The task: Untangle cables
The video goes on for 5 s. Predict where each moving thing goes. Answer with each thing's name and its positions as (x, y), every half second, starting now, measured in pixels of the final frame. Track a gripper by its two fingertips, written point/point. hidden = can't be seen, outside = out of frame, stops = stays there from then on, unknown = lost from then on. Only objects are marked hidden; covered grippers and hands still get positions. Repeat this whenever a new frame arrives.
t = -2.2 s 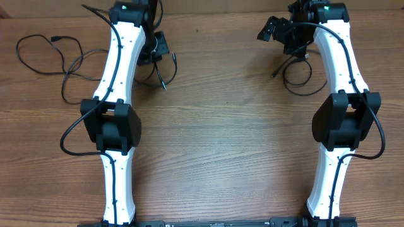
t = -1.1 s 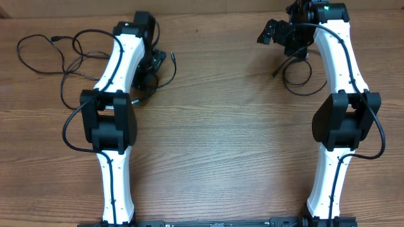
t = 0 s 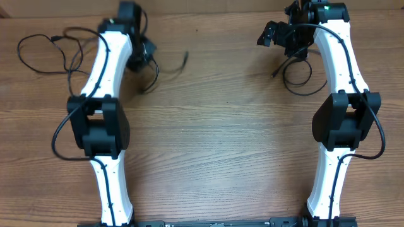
black cable with silver plugs: (121, 69) (122, 56) (123, 43) (101, 43) (47, 64) (11, 97) (10, 110) (20, 119) (34, 118) stops
robot's left gripper: (147, 62)/(147, 62) outside outside (96, 36)/(97, 36) (40, 58)/(40, 58) outside outside (14, 124)/(18, 120) outside/(18, 103) (49, 49)/(72, 28) (97, 24)/(125, 11)
robot's right gripper: (260, 43)/(284, 51) (260, 43)/(284, 51) (260, 43)/(284, 51) (260, 41)/(284, 50) (260, 36)/(284, 44) (260, 32)/(284, 40) (260, 32)/(284, 39) (259, 31)/(284, 39) (259, 31)/(284, 38) (284, 34)/(308, 47) (303, 59)/(325, 76)

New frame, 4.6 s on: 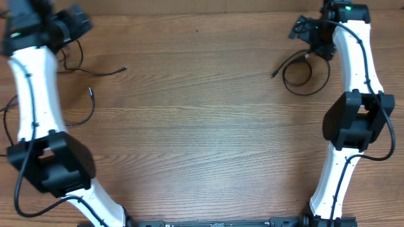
coiled black USB cable: (302, 73) (302, 73) (299, 70) (238, 78) (196, 85) (192, 86) (188, 87) (188, 87) (183, 87) (166, 94) (142, 103)
robot's left gripper: (66, 36)/(91, 18) (99, 24)/(127, 11) (98, 23)/(127, 10) (82, 14)/outside (97, 24)/(127, 12) (155, 58)/(186, 59) (166, 86)/(188, 89) (174, 105)/(189, 105) (177, 103)/(177, 103) (121, 97)/(121, 97) (86, 96)/(110, 94)
robot's right gripper: (292, 37)/(317, 52) (302, 63)/(324, 81) (304, 83)/(310, 88) (240, 80)/(240, 80) (204, 65)/(231, 61) (262, 7)/(292, 14) (264, 8)/(293, 15) (264, 10)/(293, 18) (265, 14)/(293, 22) (265, 15)/(293, 22) (264, 8)/(293, 16)

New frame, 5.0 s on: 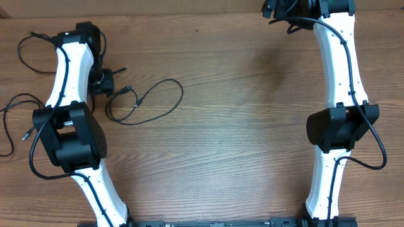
robot's left gripper: (86, 96)/(110, 94) (71, 45)/(105, 38) (36, 30)/(78, 16) (37, 64)/(80, 48) (49, 114)/(88, 96) (55, 115)/(93, 98) (65, 113)/(101, 99) (47, 120)/(88, 101) (81, 118)/(117, 109) (101, 147)/(133, 141) (106, 152)/(138, 146)
robot's right gripper: (264, 8)/(293, 16) (279, 5)/(311, 11) outside outside outside outside (306, 11)/(347, 13) (311, 10)/(350, 19) (339, 7)/(387, 17) (325, 66)/(366, 74) (331, 92)/(370, 101)

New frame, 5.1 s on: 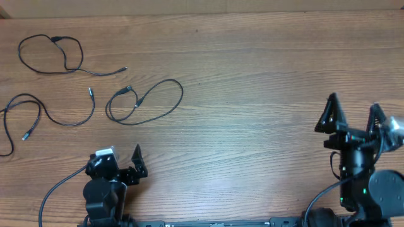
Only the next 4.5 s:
robot's left gripper: (107, 153)/(138, 147) (110, 162)/(141, 157) stops
robot's right gripper: (332, 96)/(371, 104) (318, 116)/(355, 119) (303, 122)/(337, 122) (287, 126)/(318, 125) stops

